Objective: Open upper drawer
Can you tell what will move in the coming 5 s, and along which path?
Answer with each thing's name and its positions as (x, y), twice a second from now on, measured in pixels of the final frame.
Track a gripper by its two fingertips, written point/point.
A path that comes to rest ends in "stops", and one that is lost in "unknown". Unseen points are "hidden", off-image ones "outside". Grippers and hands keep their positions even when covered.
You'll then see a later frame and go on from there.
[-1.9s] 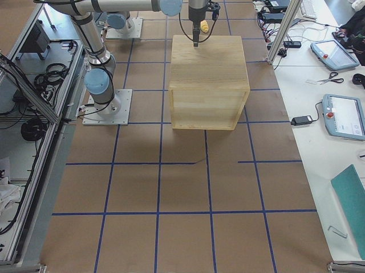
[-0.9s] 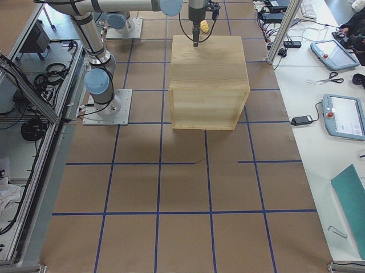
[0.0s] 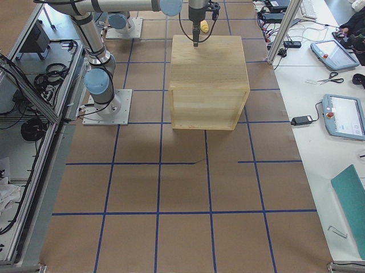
right gripper: outside outside outside (206, 27)/(205, 22) (208, 32)/(206, 27) (208, 35)/(206, 30) (208, 38)/(205, 33) (207, 39)/(204, 34) stops

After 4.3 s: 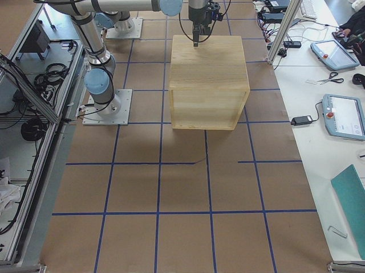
wooden upper drawer: hidden hidden hidden hidden hidden hidden hidden (208, 54) (208, 51) (207, 48) (207, 45)
right gripper: (206, 41)/(203, 36) (206, 41)/(203, 36) (207, 41)/(203, 36) (208, 40)/(204, 35) (209, 39)/(205, 35) (210, 38)/(205, 34) (211, 35)/(207, 32) (212, 33)/(208, 30) (213, 30)/(209, 27) (213, 28)/(209, 25) (214, 25)/(210, 23)

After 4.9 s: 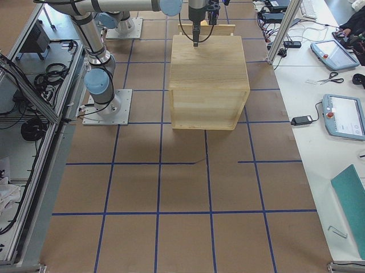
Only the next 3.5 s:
right gripper: (214, 26)/(210, 24) (214, 24)/(210, 21) (214, 21)/(211, 19) (214, 19)/(211, 16) (214, 14)/(210, 12) (213, 10)/(210, 8) outside outside

